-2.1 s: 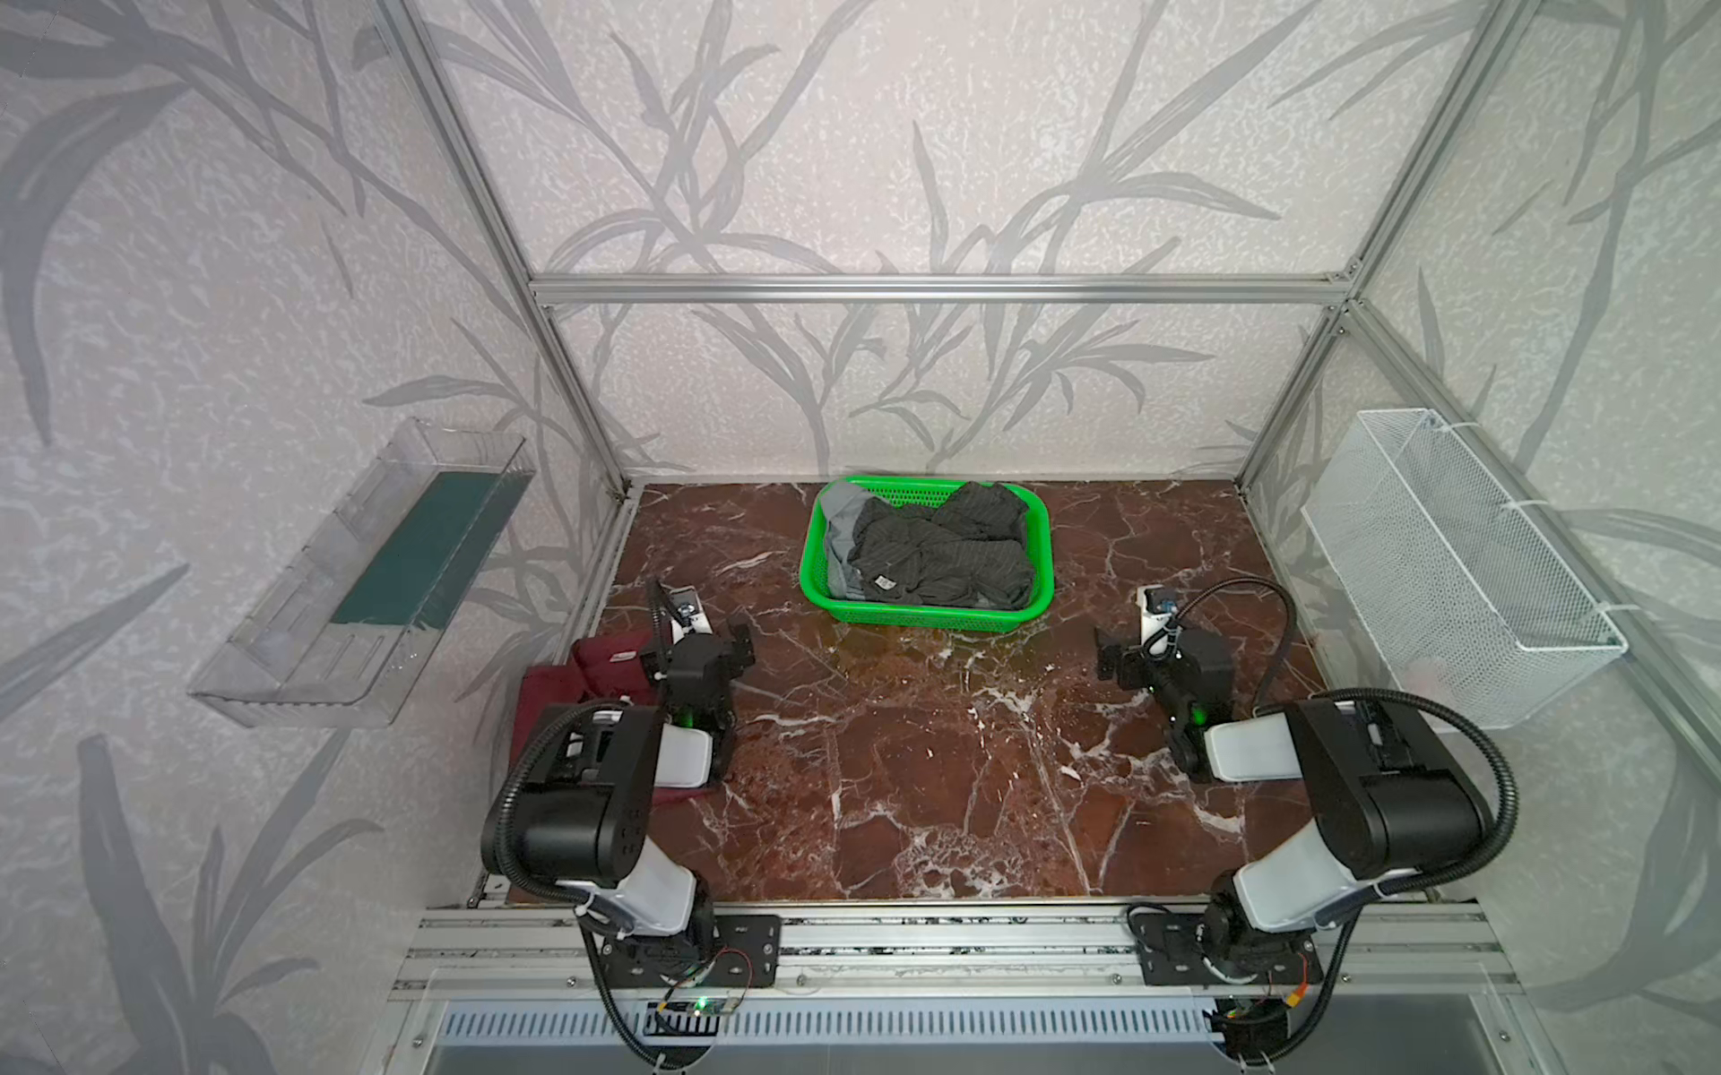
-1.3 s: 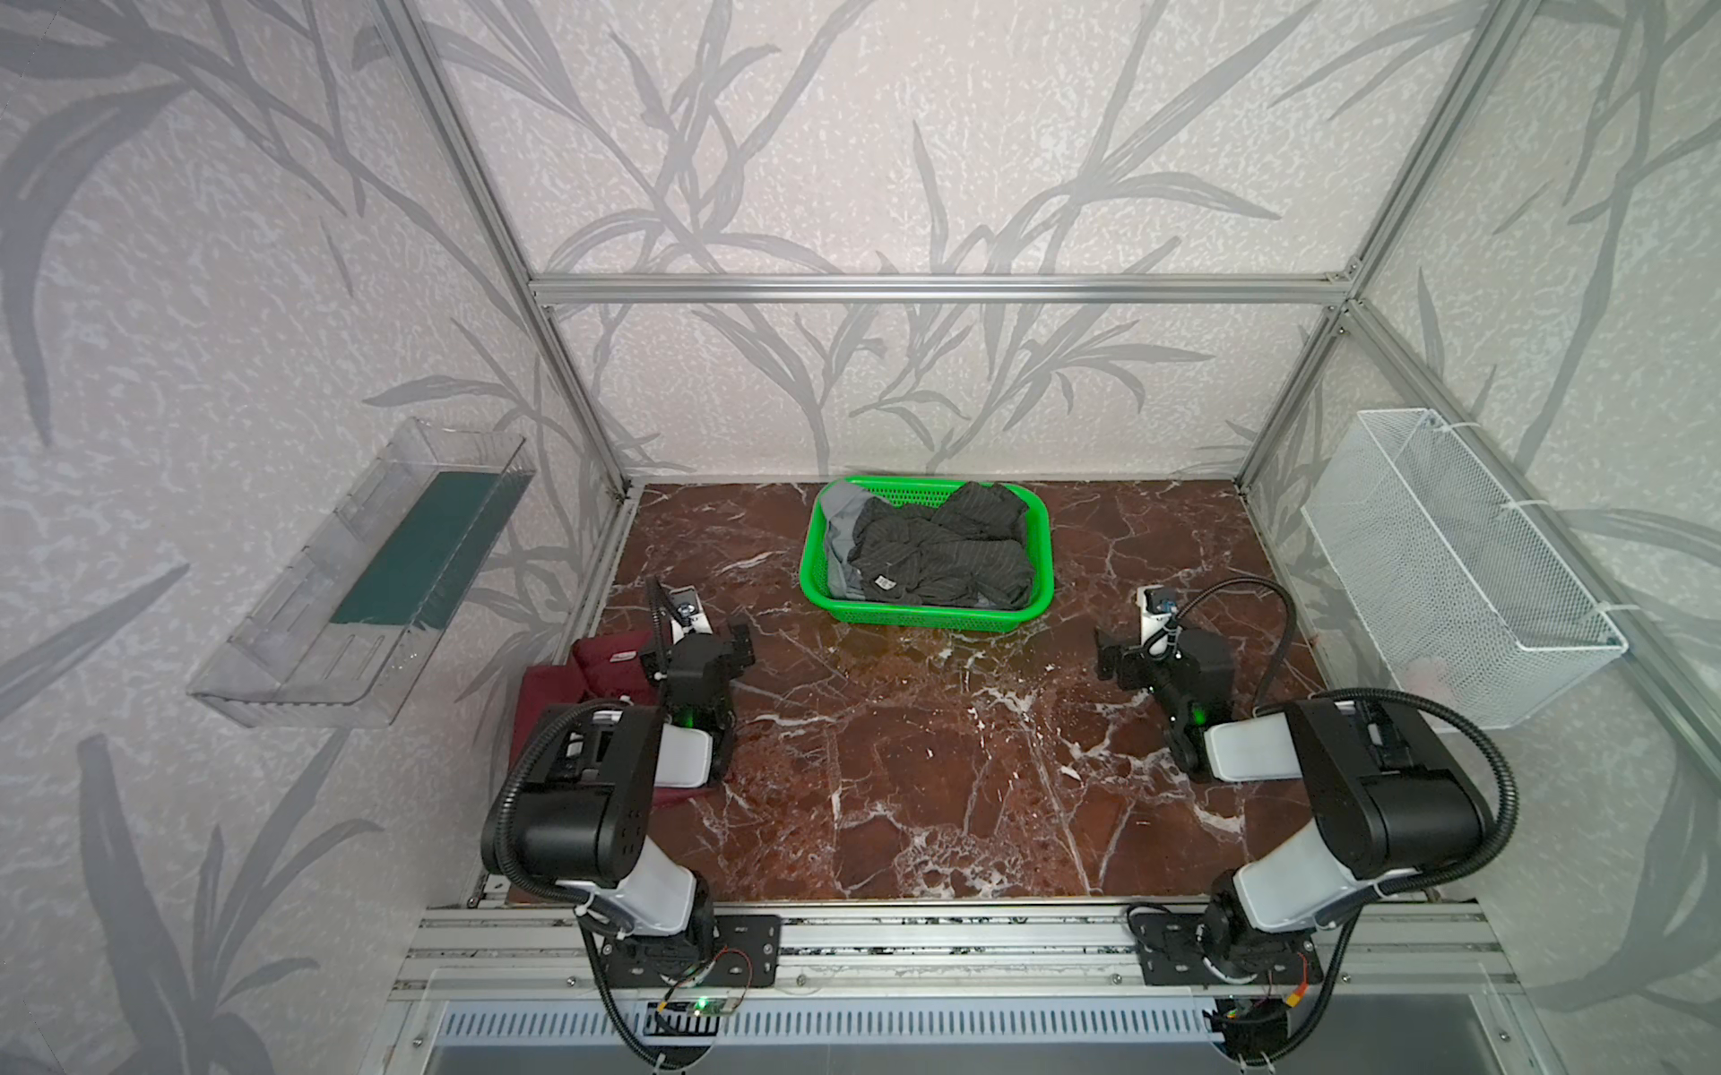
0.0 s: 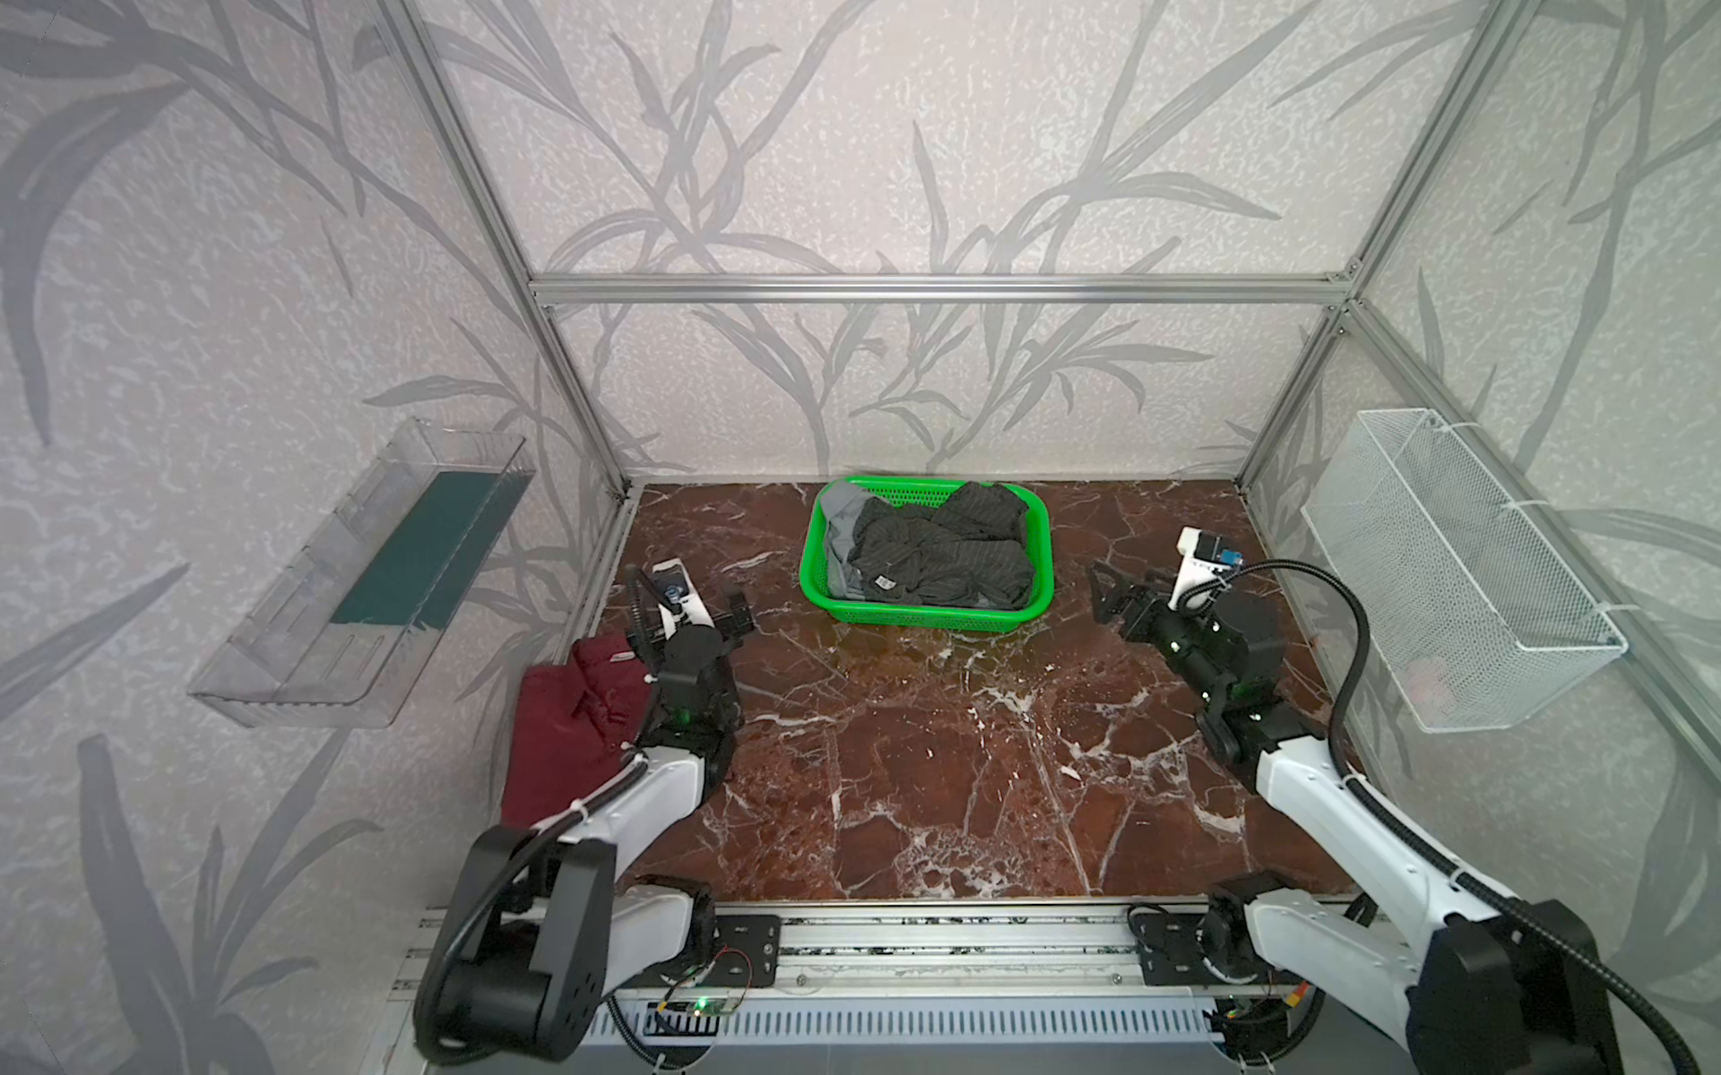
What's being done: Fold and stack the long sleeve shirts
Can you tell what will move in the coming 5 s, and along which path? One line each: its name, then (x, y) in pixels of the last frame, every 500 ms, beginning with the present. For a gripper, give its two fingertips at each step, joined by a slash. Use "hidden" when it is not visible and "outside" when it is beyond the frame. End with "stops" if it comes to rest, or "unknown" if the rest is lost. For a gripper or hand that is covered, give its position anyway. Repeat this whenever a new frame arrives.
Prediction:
dark grey pinstriped shirt: (947, 551) (947, 551) (947, 553) (947, 556) (935, 552) (911, 558) (993, 737) (983, 743) (968, 750) stops
green plastic basket: (928, 554) (928, 554) (928, 554) (925, 556) (917, 562) (917, 564) (917, 564) (917, 564) (917, 564) (930, 563) (1022, 563)
light grey shirt: (871, 546) (871, 546) (871, 546) (871, 547) (871, 551) hidden (904, 562) (904, 562) (904, 562) (918, 560) (1012, 557)
left gripper: (640, 597)/(742, 591) (680, 535)/(721, 578) (713, 570)/(746, 613) (737, 596)/(766, 639) (742, 599)/(771, 642) (732, 599)/(760, 642) (702, 597)/(734, 642) stops
right gripper: (1092, 564)/(1145, 580) (979, 546)/(995, 589) (963, 546)/(980, 566) (946, 542)/(963, 547) (936, 512)/(945, 518) (963, 456)/(965, 467) (1013, 575)/(1014, 587) (954, 622)/(962, 646) (998, 554)/(1005, 593) (1032, 568)/(1035, 593) (1105, 601)/(1111, 617)

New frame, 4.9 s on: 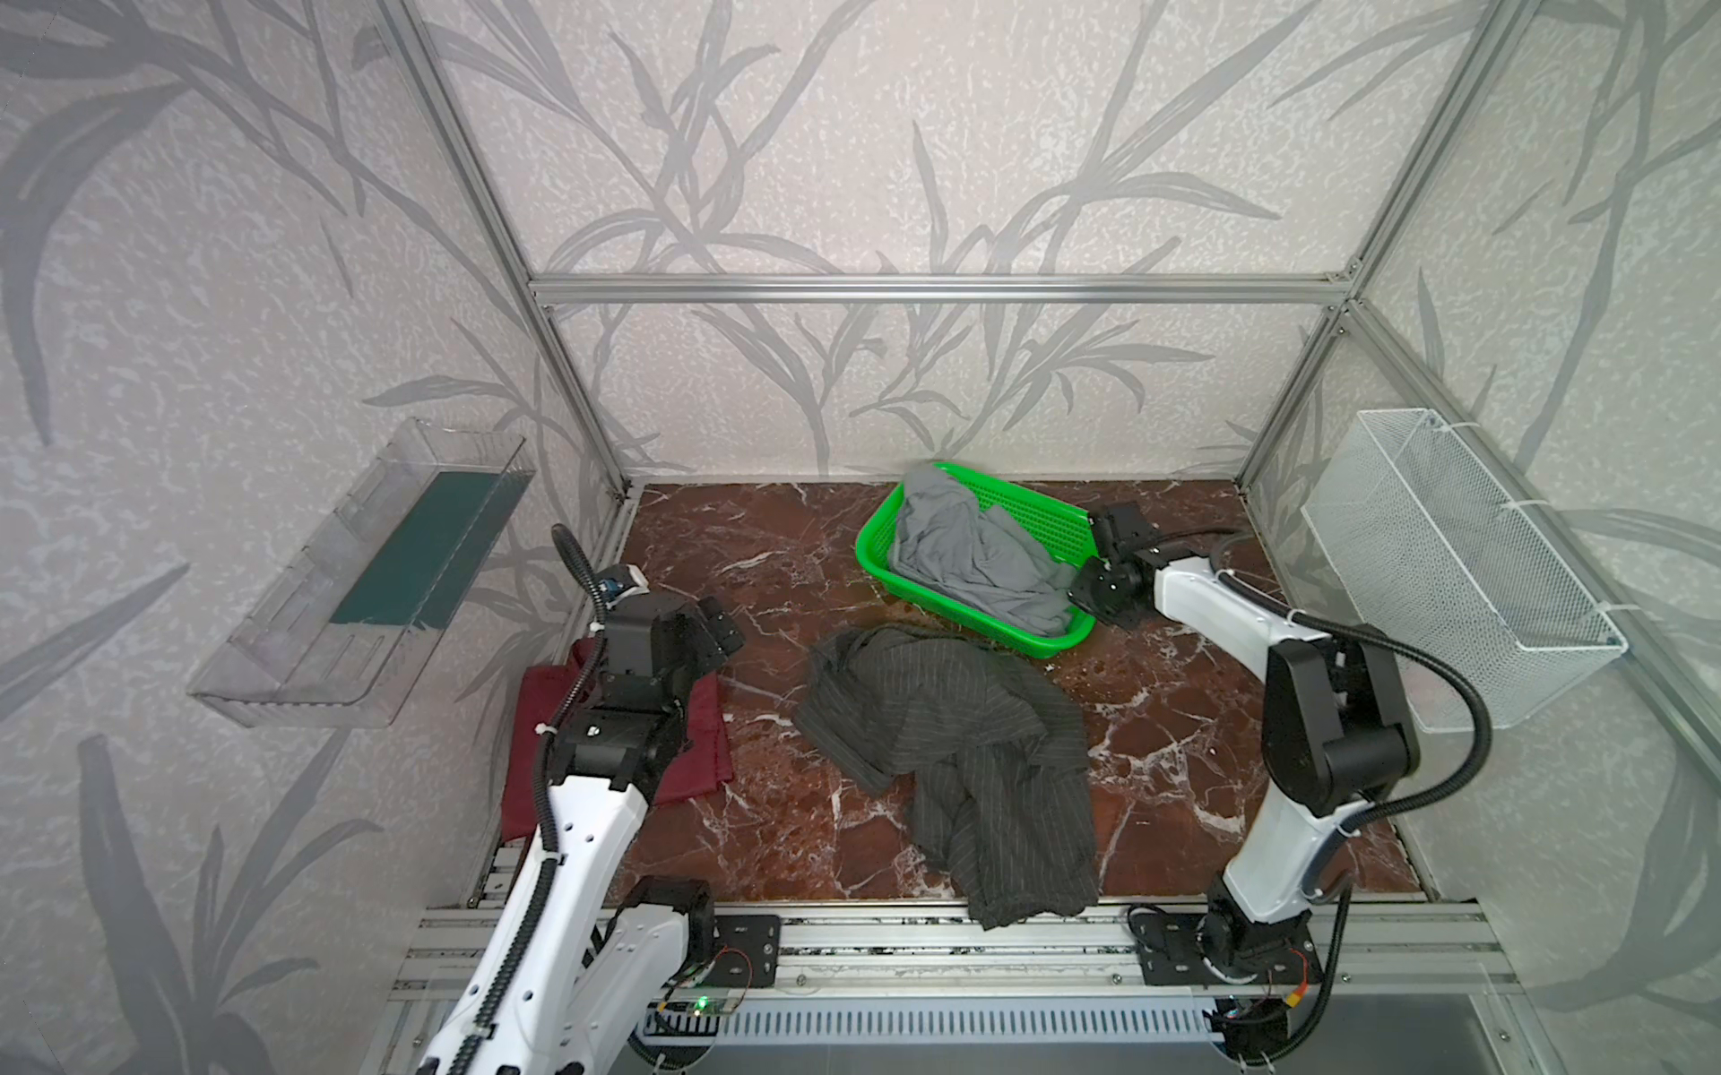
green plastic basket: (981, 556) (1183, 589) (1211, 576) stops
light grey shirt: (976, 554) (1156, 572) (1189, 561) (1205, 558) stops
left gripper: (713, 597)/(742, 642) (718, 594)/(750, 640) (722, 594)/(754, 640) (723, 594)/(756, 640) (712, 597)/(744, 642) (682, 604)/(715, 647) (663, 615)/(693, 655) (662, 615)/(691, 656) (662, 615)/(691, 656) (664, 607)/(702, 653) (796, 583)/(807, 626)
right gripper: (1081, 583)/(1086, 599) (1199, 672)/(1210, 685) (1214, 663)/(1223, 678) (1213, 661)/(1232, 674) (1111, 672)/(1149, 687) (911, 700)/(936, 743) (800, 754)/(842, 815) (826, 740)/(859, 777) (844, 739)/(858, 752) (877, 578)/(879, 589) (947, 548)/(947, 556)

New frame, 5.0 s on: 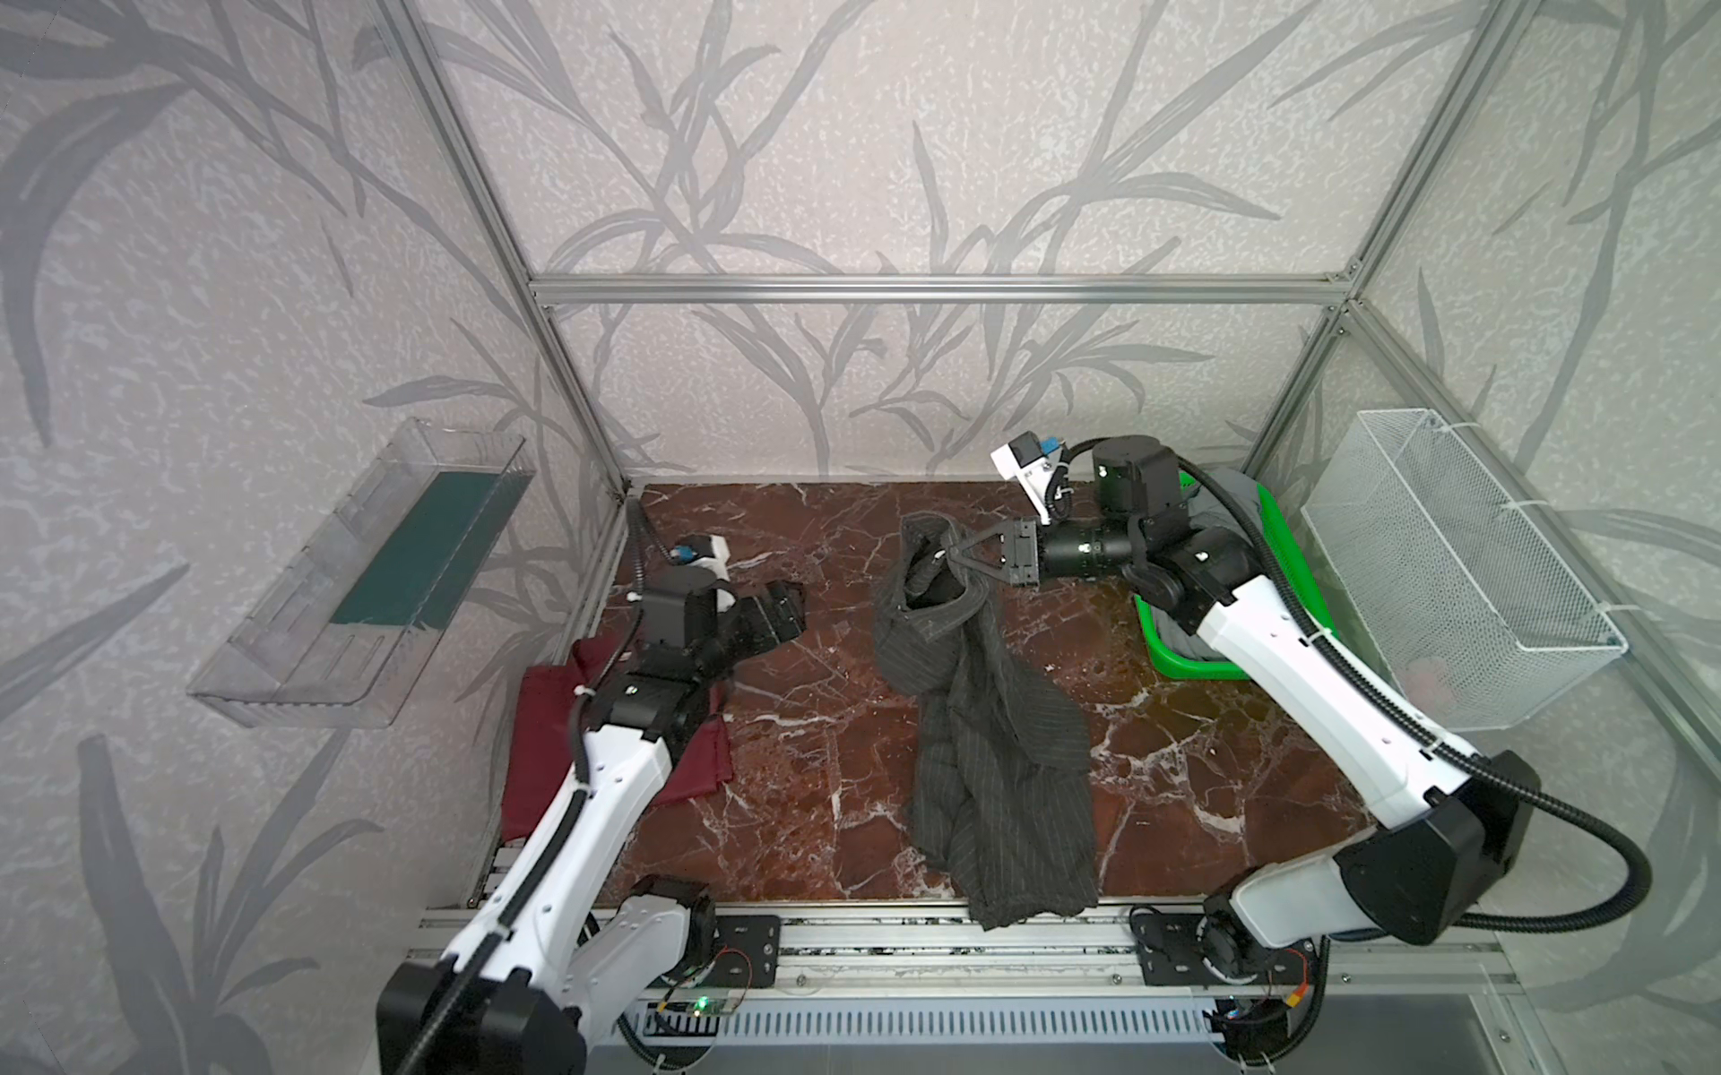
dark grey pinstriped shirt: (990, 728) (998, 724) (1002, 723) (1004, 720) (1005, 718) (1003, 720) (1000, 720) (941, 664) (891, 597) (886, 622) (904, 630)
left gripper: (796, 583)/(807, 626) (887, 632)/(883, 660) (918, 643)/(911, 661) (920, 645)/(915, 664) (925, 665)/(923, 695) (938, 658)/(941, 675) (930, 653)/(933, 666) (866, 529)/(874, 537) (946, 558)/(953, 568) (1021, 666)/(1026, 690) (955, 644)/(978, 668)
right gripper: (947, 548)/(947, 556) (976, 550)/(976, 558) (994, 555)/(994, 563) (1008, 550)/(1008, 558) (1018, 547)/(1018, 555) (1014, 556)/(1014, 564) (1008, 562)/(1008, 570) (968, 478)/(968, 486) (1010, 461)/(1010, 471) (1056, 536)/(1060, 553) (1061, 562)/(1080, 602)

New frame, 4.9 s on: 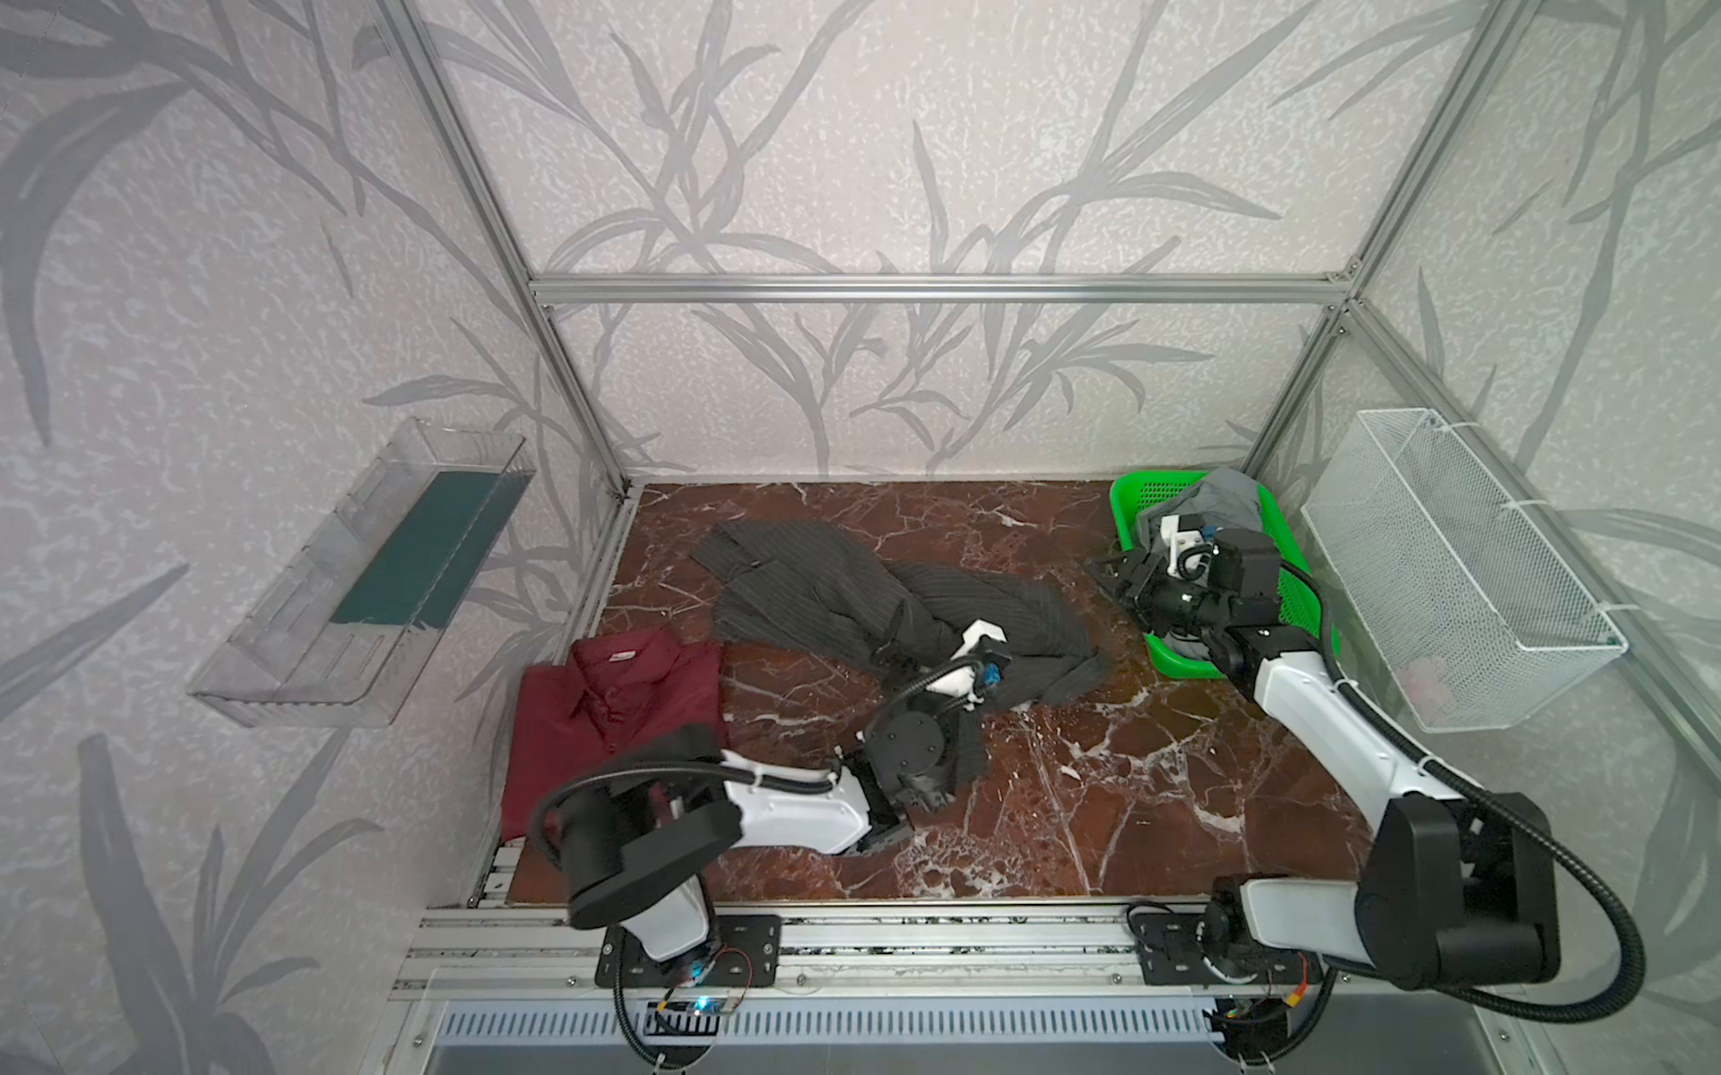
dark grey pinstriped shirt: (904, 629) (906, 634) (906, 634) (906, 634) (906, 634) (906, 634) (908, 636) (930, 658) (928, 668) (928, 672) (937, 658)
left gripper: (1006, 666)/(1022, 696) (753, 556)/(801, 556) (690, 621)/(748, 623) (678, 634)/(737, 637) (660, 639)/(715, 639) stops
right gripper: (1086, 562)/(1105, 602) (960, 564)/(979, 602) (864, 627)/(889, 658) (844, 637)/(871, 665) (786, 620)/(815, 651) (765, 632)/(788, 658) (779, 644)/(792, 658) (793, 702)/(804, 716) (766, 721)/(777, 734) (750, 755)/(764, 769) (785, 665)/(794, 676)

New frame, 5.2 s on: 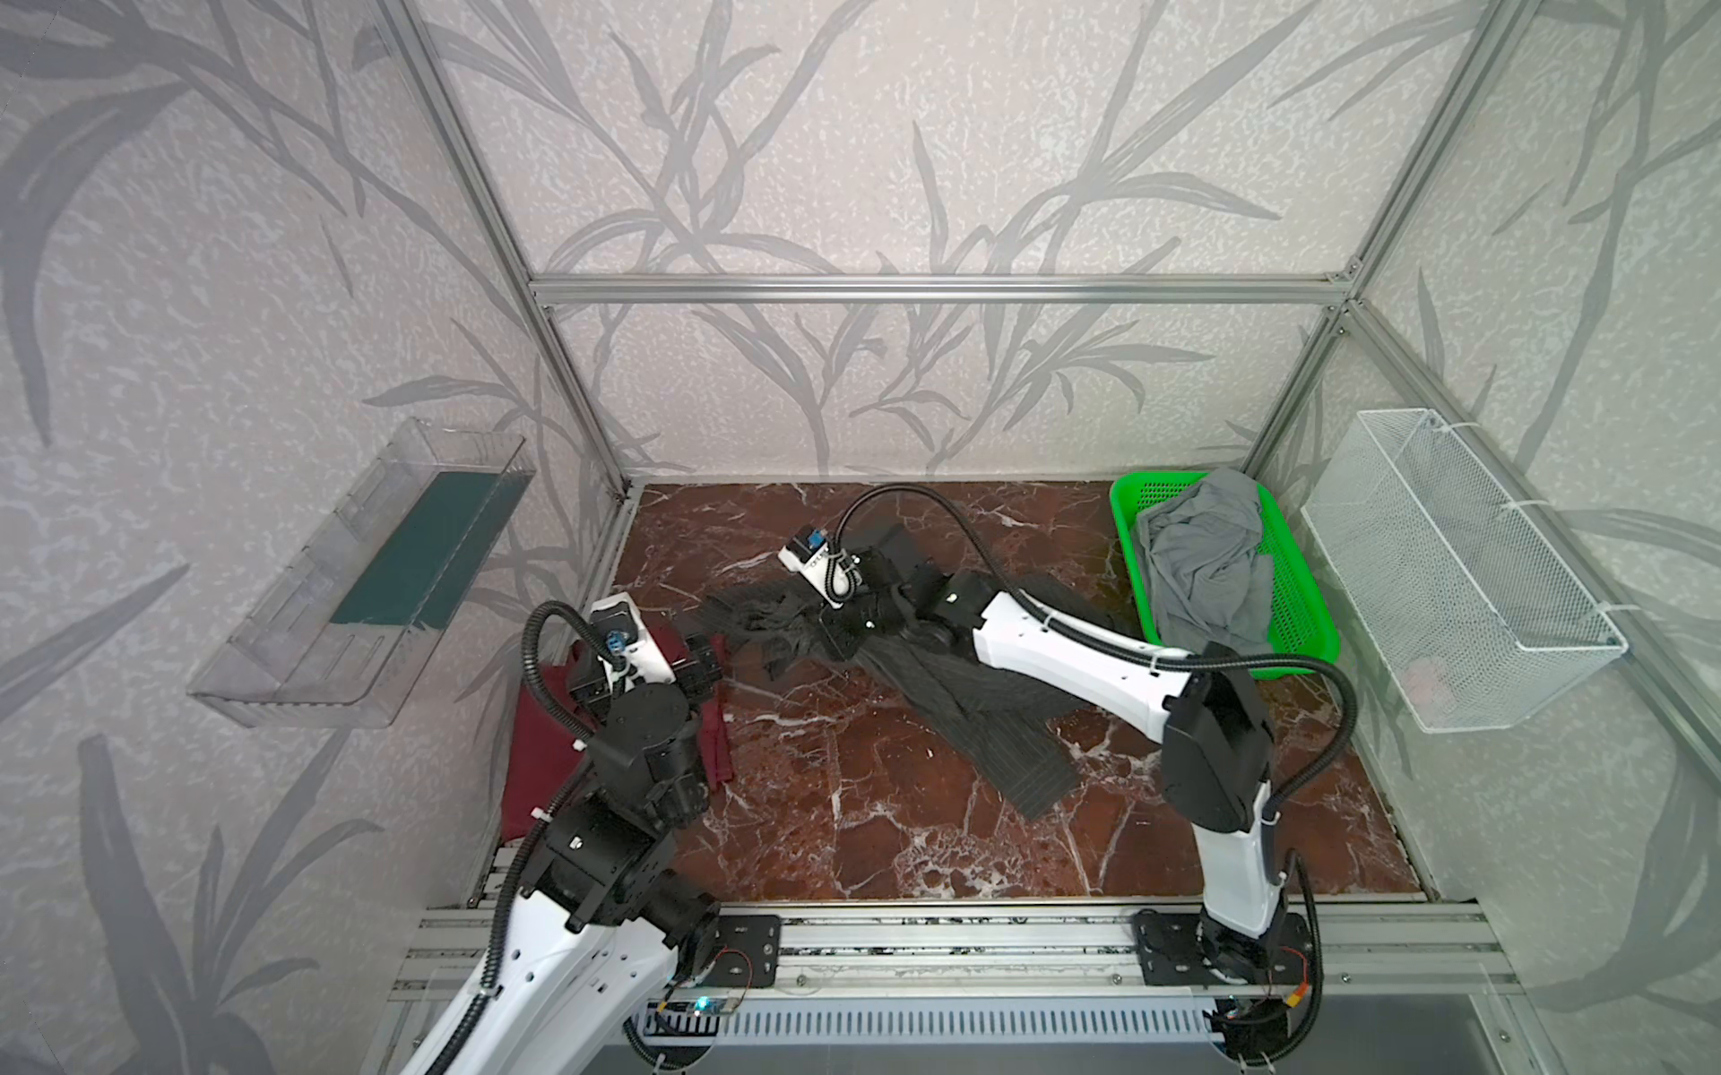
dark grey pinstriped shirt: (941, 653) (940, 668) (930, 677) (929, 677) (928, 678) (928, 680) (1006, 688) (1069, 717) (1079, 675) (1059, 646) (1054, 650)
left gripper: (653, 640)/(707, 640) (671, 634)/(728, 637) (683, 634)/(740, 637) (691, 634)/(748, 637) (700, 632)/(754, 635) (723, 626)/(769, 632) (791, 632)/(815, 661) (881, 672)/(871, 712) (982, 706)/(962, 754) (1011, 742)/(978, 783) (986, 731)/(976, 747)
right gripper: (799, 629)/(807, 640) (859, 672)/(874, 697) (956, 705)/(979, 741) (982, 730)/(1001, 752) (1001, 706)/(1010, 717) (1035, 618)/(1041, 629) (1116, 570)/(1119, 580) (1169, 518)/(1169, 529) (1114, 424)/(1117, 435) (1129, 446)/(1132, 456) (1140, 457)/(1143, 468)

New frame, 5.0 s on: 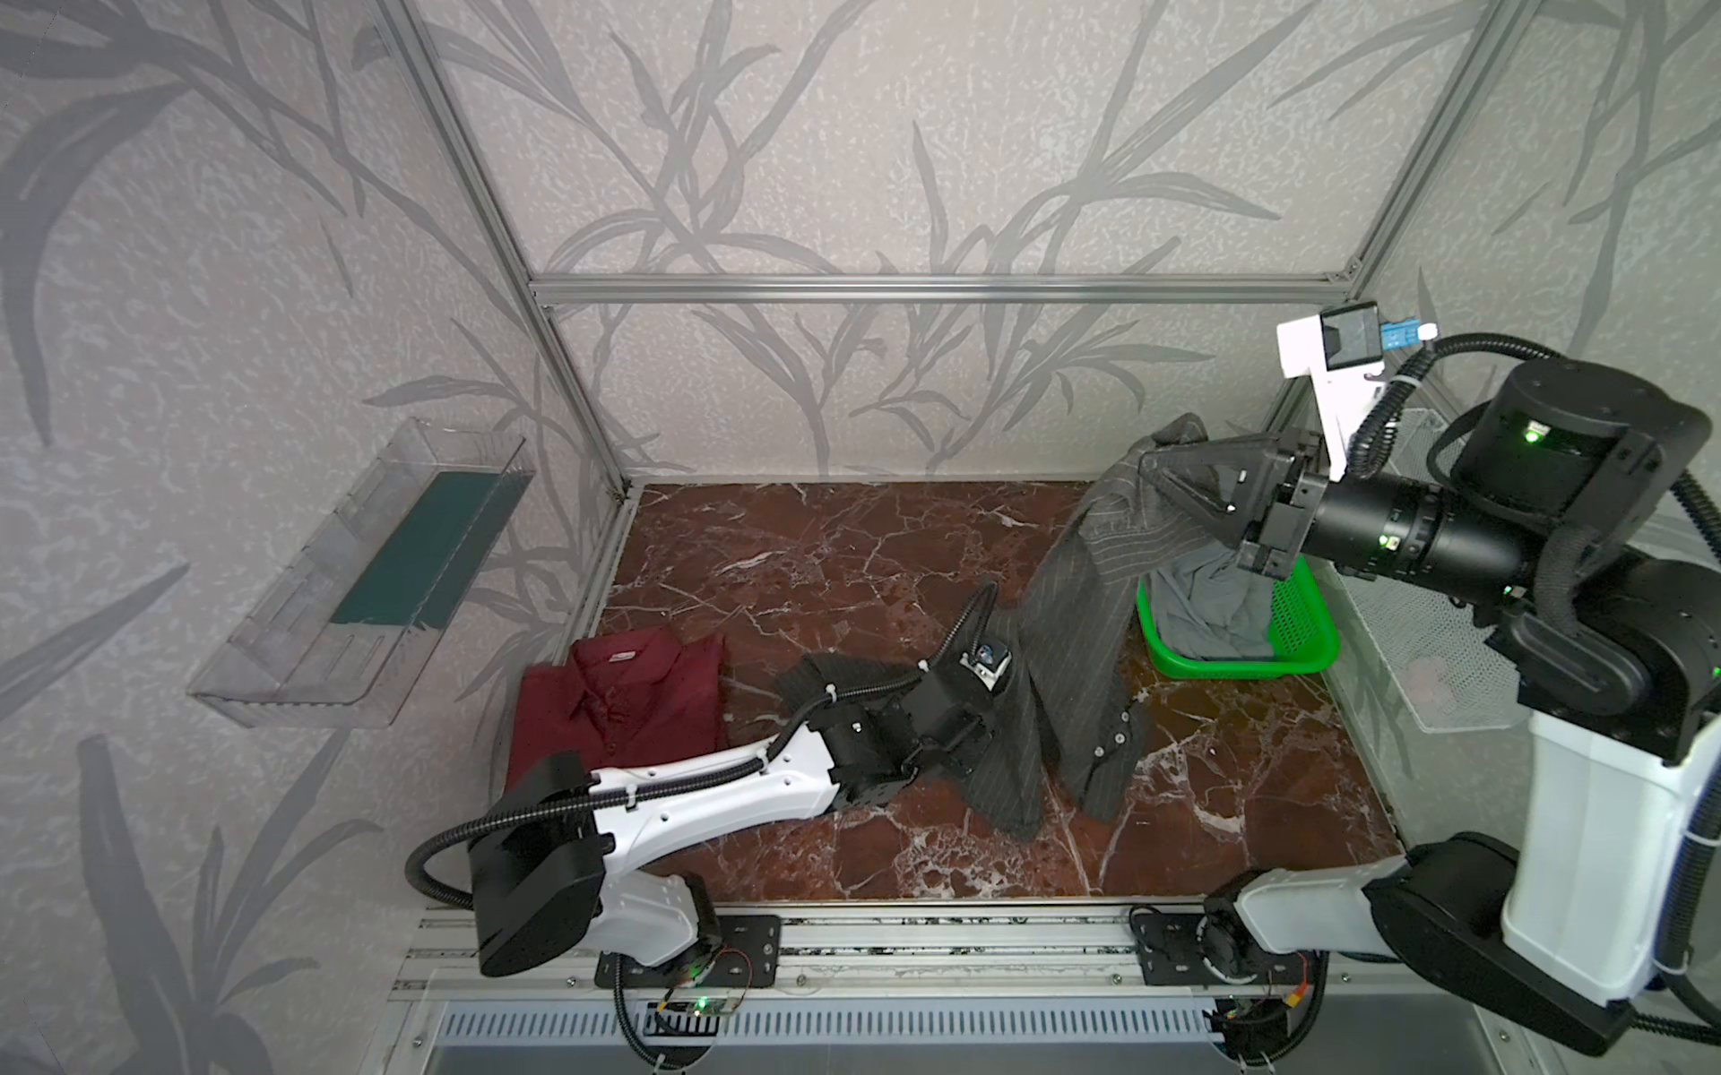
dark grey pinstriped shirt: (1054, 650) (1007, 622) (982, 554) (1094, 568) (1129, 639) (1075, 680) (993, 688) (960, 691) stops
left gripper: (987, 731)/(976, 747) (822, 571)/(823, 586) (716, 393)/(726, 406) (799, 418)/(806, 431) (843, 578)/(847, 592) (886, 681)/(887, 696) (829, 644)/(824, 661) (874, 641)/(859, 673) (1019, 686)/(999, 728) (1129, 751)/(1103, 791) (1148, 766)/(1124, 806)
right gripper: (1140, 457)/(1143, 468) (1246, 443)/(1247, 456) (1444, 392)/(1445, 408) (1702, 328)/(1705, 349) outside (1311, 360)/(1322, 359) (1066, 439)/(1077, 442) (995, 485)/(1007, 508) (1066, 509)/(1073, 553) (1112, 537)/(1118, 591) (1119, 546)/(1127, 599)

